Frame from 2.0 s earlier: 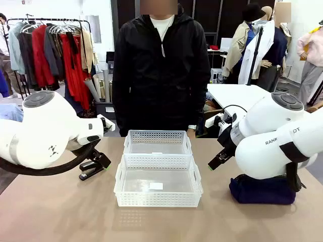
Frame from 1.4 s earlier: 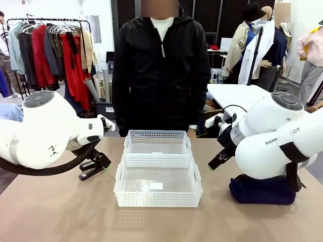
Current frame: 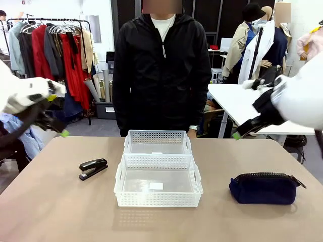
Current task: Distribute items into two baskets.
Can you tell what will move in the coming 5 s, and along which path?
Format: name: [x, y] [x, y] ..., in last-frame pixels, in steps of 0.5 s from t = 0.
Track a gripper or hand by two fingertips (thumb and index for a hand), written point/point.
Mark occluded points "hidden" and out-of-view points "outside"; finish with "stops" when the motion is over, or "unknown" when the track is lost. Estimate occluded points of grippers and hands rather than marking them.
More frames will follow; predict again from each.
hand on the right: [187, 142]/[190, 149] [188, 142]/[191, 149] [188, 135]/[191, 139] [197, 64]/[196, 67] [209, 86]/[214, 92] [220, 132]/[236, 141] [223, 141]/[241, 150] [225, 142]/[243, 152] [227, 141]/[245, 151] [228, 142]/[246, 153] [228, 144]/[246, 154]
robot's left gripper: [69, 137]/[51, 130] [29, 127]/[14, 123] [5, 121]/outside [10, 117]/outside stops
robot's right gripper: [251, 134]/[233, 140] [292, 126]/[275, 128] outside/[311, 126] outside outside outside outside outside/[320, 119] [306, 111]/[297, 116] [292, 130]/[299, 142] [291, 138]/[309, 155]

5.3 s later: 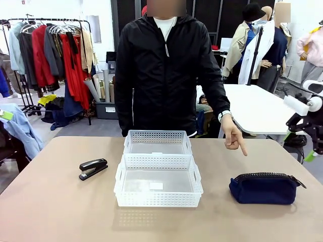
navy blue zippered pencil case: [263, 189] [263, 189] [263, 189] [263, 189] [263, 189] [263, 189] [264, 189] [265, 192] [267, 194] [263, 173] [260, 148]
hand on the right: [229, 144]/[246, 155] [228, 145]/[246, 156] [228, 145]/[245, 156] [228, 146]/[245, 157] [227, 144]/[244, 155] [223, 140]/[239, 151] [217, 137]/[231, 147] [202, 140]/[210, 148] [190, 142]/[194, 148] stops
robot's right gripper: [287, 143]/[306, 161] [280, 151]/[297, 169] [272, 159]/[286, 177] [268, 166]/[282, 184] [264, 175]/[278, 192] [262, 181]/[275, 198] [262, 182]/[274, 200] [263, 187]/[270, 198] [265, 193]/[267, 195] [264, 183]/[265, 184] [256, 146]/[256, 147]

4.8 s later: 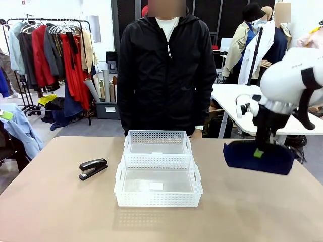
navy blue zippered pencil case: [259, 157] [260, 133] [264, 131] [263, 131] [263, 131] [263, 131] [263, 131] [263, 131] [258, 127] [241, 116] [225, 115]
hand on the left: outside outside outside outside [167, 78]/[166, 80] [168, 105]/[160, 109] [166, 114]/[157, 121] [164, 115]/[154, 122] [163, 116]/[153, 122] [166, 117]/[157, 124] [167, 116]/[159, 122]
robot's right gripper: [257, 159]/[257, 160] [258, 133]/[258, 134] [261, 129]/[261, 130] [260, 129]/[260, 130] [260, 129]/[260, 130] [260, 129]/[260, 130] [260, 129]/[260, 130] [260, 129]/[260, 130] [255, 125]/[255, 126] [240, 115]/[240, 116] [222, 114]/[222, 115]

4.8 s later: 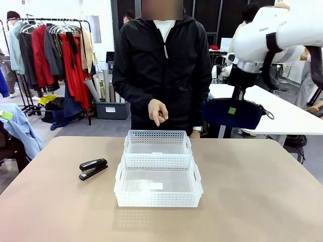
navy blue zippered pencil case: [232, 113] [215, 117] [212, 121] [242, 123] [250, 127] [250, 128] [250, 127] [242, 133] [229, 141] [231, 139] [231, 139]
hand on the left: [167, 118]/[158, 126] [168, 112]/[160, 116] [169, 117]/[163, 112] [168, 117]/[163, 110] [168, 117]/[163, 110] [169, 117]/[164, 111] [171, 118]/[165, 112] [171, 119]/[165, 113] [170, 120]/[163, 114] [169, 121]/[163, 114] [168, 126]/[160, 127]
robot's right gripper: [230, 113]/[230, 114] [213, 117]/[213, 118] [204, 122]/[204, 123] [246, 119]/[247, 119] [248, 129]/[249, 130] [249, 127]/[250, 128] [249, 127]/[250, 128] [240, 132]/[241, 133] [227, 140]/[228, 141] [230, 138]/[231, 139] [230, 138]/[231, 139]

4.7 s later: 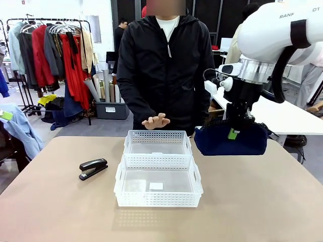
navy blue zippered pencil case: [231, 139] [231, 139] [231, 139] [229, 139] [206, 143] [193, 148] [180, 152] [171, 156] [165, 164] [158, 175] [156, 184]
hand on the left: [169, 121]/[163, 114] [167, 130]/[158, 135] [165, 139]/[153, 155] [165, 138]/[153, 154] [163, 136]/[151, 152] [163, 136]/[151, 152] [163, 136]/[151, 152] [162, 136]/[150, 151] [161, 135]/[149, 150] stops
robot's right gripper: [230, 138]/[231, 139] [230, 138]/[231, 139] [230, 138]/[231, 139] [228, 138]/[229, 140] [206, 143]/[206, 144] [192, 148]/[193, 149] [178, 151]/[179, 152] [169, 156]/[170, 157] [165, 163]/[165, 164] [158, 175]/[158, 176] [156, 185]/[156, 186]

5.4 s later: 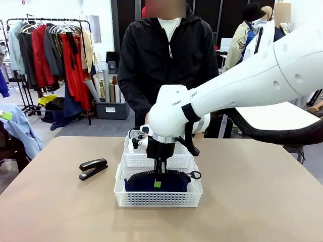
hand on the left: [159, 136]/[148, 150] [151, 135]/[142, 146] [142, 135]/[136, 142] outside outside outside outside outside outside outside outside
robot's right gripper: [156, 187]/[156, 188] [156, 183]/[157, 188] [162, 165]/[163, 177] [170, 160]/[172, 175] [170, 161]/[172, 175] [169, 161]/[172, 175] [169, 161]/[172, 175] [169, 161]/[172, 175] [169, 161]/[172, 175] [169, 161]/[172, 175] [209, 142]/[209, 154]

